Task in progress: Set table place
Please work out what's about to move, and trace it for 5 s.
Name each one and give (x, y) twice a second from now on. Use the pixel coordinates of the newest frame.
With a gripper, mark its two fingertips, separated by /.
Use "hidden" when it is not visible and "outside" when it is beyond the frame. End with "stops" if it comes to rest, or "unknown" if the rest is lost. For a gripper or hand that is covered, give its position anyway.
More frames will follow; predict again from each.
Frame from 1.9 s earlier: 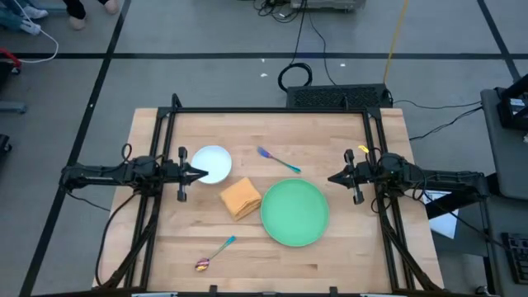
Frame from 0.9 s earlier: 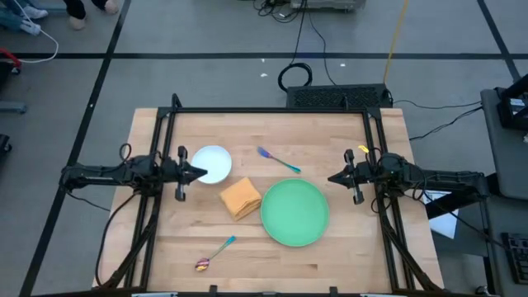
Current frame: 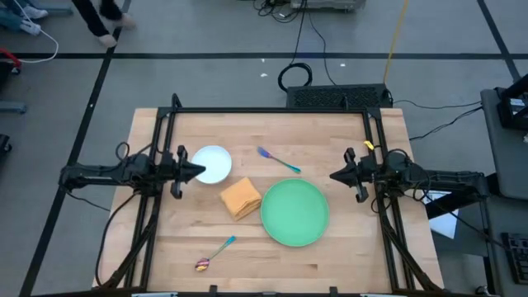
robot's left gripper: (206, 168)/(205, 170) (202, 161)/(202, 162) (204, 164)/(204, 165) (210, 162)/(211, 163) (209, 164)/(209, 172) (208, 166)/(208, 182) (209, 170)/(210, 185) (209, 172)/(209, 186) (209, 172)/(209, 187) (210, 173)/(210, 188) (210, 180)/(210, 184)
robot's right gripper: (330, 175)/(330, 175) (328, 166)/(328, 166) stops

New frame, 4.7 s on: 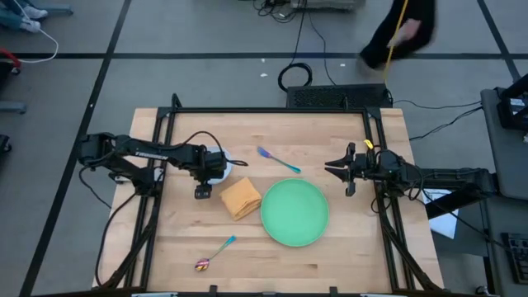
white bowl: (212, 165) (211, 163) (208, 158) (207, 156) (206, 153) (207, 151) (210, 151) (213, 150) (217, 152) (223, 156) (228, 161)
robot's left gripper: (210, 175)/(210, 188) (209, 181)/(209, 181) (207, 178)/(207, 178) (207, 175)/(207, 175) (205, 172)/(205, 172) (202, 171)/(202, 171) (199, 167)/(199, 167) (211, 165)/(211, 165) (211, 172)/(211, 172) (210, 172)/(210, 172) (223, 185)/(223, 185)

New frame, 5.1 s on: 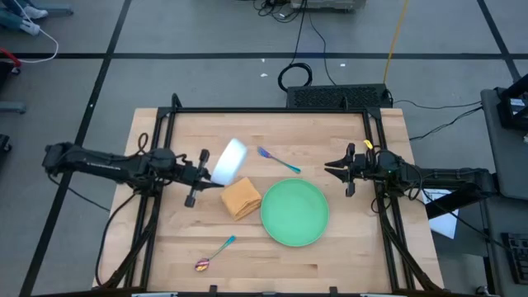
white bowl: (229, 162) (237, 162) (245, 163) (260, 167) (275, 173) (281, 171) (289, 181) (293, 186) (295, 191) (298, 196) (300, 202)
robot's left gripper: (225, 186)/(225, 186) (231, 183)/(231, 183) (236, 185)/(236, 185) (255, 189)/(255, 189) (271, 197)/(271, 197) (274, 191)/(274, 191) (280, 201)/(280, 201) (283, 205)/(283, 205) (279, 213)/(279, 213) stops

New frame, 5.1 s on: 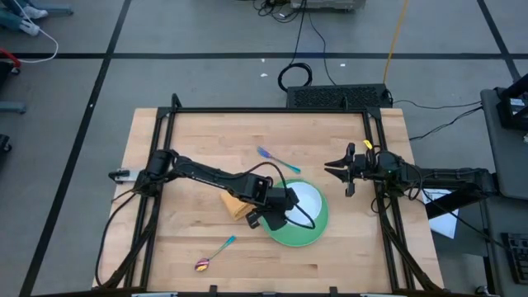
robot's left gripper: (281, 216)/(281, 216) (280, 215)/(280, 215) (280, 212)/(279, 213) (278, 211)/(277, 211) (280, 212)/(279, 212) (281, 210)/(280, 211) (281, 213)/(279, 214) (283, 212)/(279, 214) (286, 209)/(277, 214) stops

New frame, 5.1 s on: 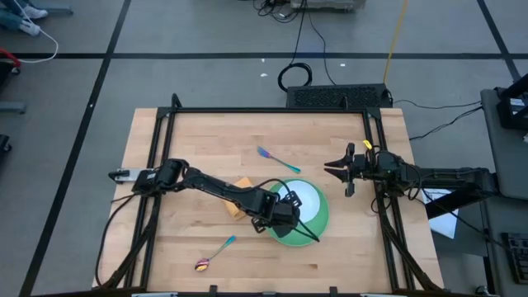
robot's left gripper: (289, 210)/(280, 216) (280, 212)/(271, 219) (259, 217)/(250, 225) (258, 219)/(250, 227) (248, 205)/(240, 215) (239, 189)/(236, 195) (236, 192)/(235, 192) (224, 179)/(224, 179) (200, 148)/(200, 148) (198, 155)/(198, 155) (195, 164)/(195, 165)

